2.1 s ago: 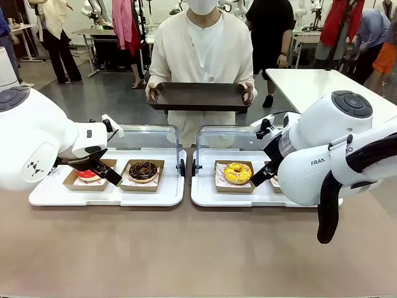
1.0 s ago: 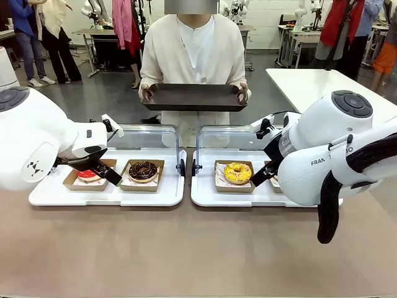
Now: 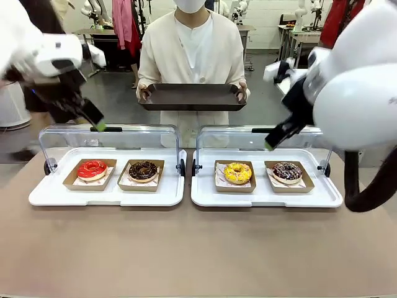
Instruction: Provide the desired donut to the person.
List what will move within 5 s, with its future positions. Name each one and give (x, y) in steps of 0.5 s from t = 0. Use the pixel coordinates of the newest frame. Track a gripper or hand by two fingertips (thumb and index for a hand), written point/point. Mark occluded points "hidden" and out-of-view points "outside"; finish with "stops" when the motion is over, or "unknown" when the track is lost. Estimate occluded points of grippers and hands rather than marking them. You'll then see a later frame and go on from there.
hand on the left: (145, 88)/(146, 99) (147, 88)/(147, 100) (147, 88)/(147, 101) (146, 89)/(145, 101) (143, 89)/(143, 101) (140, 89)/(141, 100) (141, 88)/(141, 99) (144, 86)/(142, 99) (134, 83)/(126, 97) (89, 85)/(71, 92) (84, 95)/(77, 116)
robot's left gripper: (102, 131)/(80, 118) (95, 106)/(71, 93) (95, 108)/(72, 95) (67, 96)/(67, 88) (19, 96)/(32, 83) outside/(9, 88) outside outside stops
robot's right gripper: (293, 133)/(268, 148) (302, 112)/(274, 128) (299, 117)/(273, 133) (309, 110)/(310, 122) (366, 127)/(396, 140) outside outside outside outside stops

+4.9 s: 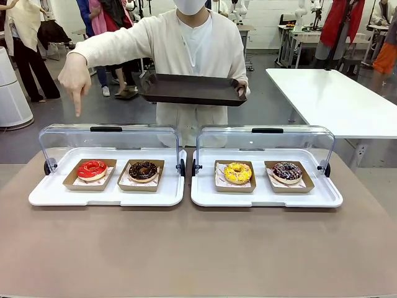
black serving tray with handles: (193, 90) (192, 91) (190, 94) (187, 96) (188, 96) (193, 97) (197, 96) stops
hand on the left: (86, 94)/(78, 115) (79, 96)/(72, 117) (74, 98)/(68, 120) (72, 99)/(66, 121) (74, 98)/(70, 120) (83, 96)/(78, 118) (88, 95)/(84, 116) (88, 96)/(84, 117) (87, 96)/(83, 117) stops
hand on the right: (240, 83)/(240, 95) (238, 84)/(239, 96) (235, 85)/(236, 98) (232, 87)/(233, 99) (233, 87)/(234, 99) (239, 87)/(240, 100) (244, 87)/(245, 99) stops
robot's left gripper: outside outside outside outside (6, 134)/(22, 111) (34, 180)/(51, 156) (49, 203)/(64, 179) (52, 200)/(66, 176) (53, 202)/(67, 178) (58, 200)/(73, 178) (58, 198)/(72, 177)

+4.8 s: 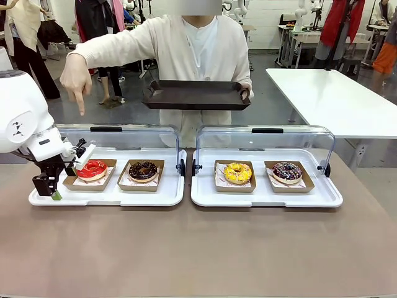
red glazed donut in a cardboard box: (91, 174) (91, 174) (91, 174) (91, 174) (90, 174) (88, 176) (82, 178) (56, 168) (42, 148) (44, 133) (45, 133)
black serving tray with handles: (196, 95) (196, 95) (197, 94) (196, 94) (195, 95) (195, 95) (193, 98) (192, 99) (192, 98) (190, 97) (186, 101)
hand on the left: (87, 94)/(82, 114) (88, 94)/(83, 114) (88, 94)/(83, 114) (88, 94)/(82, 115) (88, 94)/(81, 114) (97, 93)/(91, 110) (134, 91)/(137, 102) (145, 88)/(144, 100) (145, 87)/(144, 100) (142, 85)/(141, 98) (132, 89)/(132, 103)
robot's left gripper: (58, 199)/(72, 177) (60, 196)/(73, 176) (61, 198)/(74, 178) (69, 191)/(69, 191) (68, 192)/(70, 190) (68, 190)/(69, 190) (59, 190)/(59, 190) (20, 182)/(21, 181) (2, 157)/(2, 157) (10, 148)/(10, 147) (8, 146)/(9, 145)

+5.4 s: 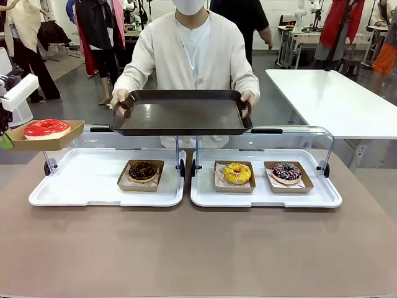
red glazed donut in a cardboard box: (45, 134) (45, 134) (51, 115) (76, 76) (132, 79) (147, 96) (146, 101) (146, 104) (145, 105) (143, 105) (141, 106)
hand on the right: (244, 98)/(244, 115) (243, 98)/(243, 115) (242, 97)/(242, 114) (243, 97)/(243, 114) (243, 96)/(243, 112) (242, 96)/(243, 112) (241, 95)/(242, 112) (240, 95)/(241, 112) (240, 95)/(240, 112) (237, 96)/(238, 112) (235, 95)/(236, 112)
robot's left gripper: (9, 146)/(9, 146) (9, 146)/(9, 146) (5, 132)/(5, 132) (47, 86)/(48, 85) (113, 88)/(113, 88) (129, 109)/(129, 108) (127, 108)/(127, 108) (126, 114)/(130, 107) (125, 111)/(129, 101) (121, 111)/(130, 93) (114, 113)/(125, 93)

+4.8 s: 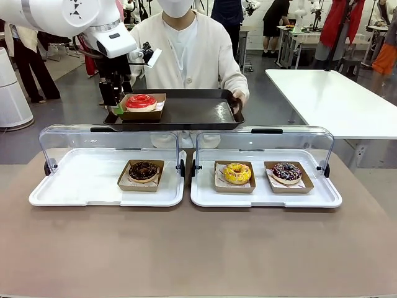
red glazed donut in a cardboard box: (141, 106) (141, 106) (144, 106) (150, 103) (154, 100) (157, 96) (163, 98) (166, 100) (167, 100) (169, 99) (172, 98)
black serving tray with handles: (174, 110) (174, 109) (177, 109) (183, 106) (187, 103) (188, 98) (190, 101) (192, 102) (193, 102) (195, 102) (199, 101)
hand on the left: (115, 97)/(115, 113) (115, 97)/(115, 114) (118, 97)/(118, 114) (124, 95)/(124, 110) (129, 92)/(129, 107) (133, 88)/(134, 102) (141, 91)/(142, 104) (145, 93)/(146, 106) (146, 93)/(147, 106) (145, 89)/(146, 102) (135, 76)/(134, 92)
hand on the right: (235, 96)/(236, 112) (235, 94)/(236, 111) (238, 94)/(239, 110) (242, 91)/(243, 108) (244, 89)/(245, 104) (240, 85)/(241, 99) (237, 89)/(239, 102) (238, 90)/(239, 103) (239, 90)/(239, 104) (240, 89)/(241, 102) (242, 89)/(244, 102)
robot's left gripper: (120, 112)/(129, 93) (77, 125)/(93, 104) (20, 147)/(42, 119) (14, 150)/(37, 123) (15, 149)/(37, 122) (15, 149)/(37, 122) (17, 140)/(36, 115) (15, 145)/(35, 125) outside/(18, 120) stops

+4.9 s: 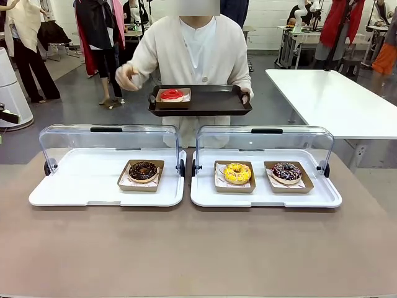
red glazed donut in a cardboard box: (173, 98) (169, 99) (166, 98) (162, 98) (161, 98) (162, 99) (162, 100) (164, 99) stops
black serving tray with handles: (200, 101) (196, 101) (193, 100) (189, 100) (189, 101) (189, 101) (190, 102) (192, 101) stops
hand on the left: (136, 73)/(135, 89) (134, 88)/(128, 107) (135, 93)/(132, 114) (136, 98)/(136, 121) (136, 99)/(137, 123) (135, 99)/(137, 123) (136, 99)/(137, 123) (139, 99)/(141, 122) stops
hand on the right: (243, 89)/(244, 102) (239, 88)/(241, 101) (236, 88)/(238, 100) (232, 88)/(234, 100) (232, 89)/(234, 101) (233, 90)/(235, 103) (234, 91)/(235, 104) (236, 91)/(237, 104) stops
robot's left gripper: (0, 140)/(19, 121) (0, 140)/(19, 121) (0, 140)/(19, 121) (0, 141)/(19, 121) outside/(18, 119) (10, 133)/(35, 108) (67, 161)/(92, 138) (107, 191)/(125, 168) (110, 188)/(125, 166) (111, 189)/(127, 167) (111, 192)/(127, 171)

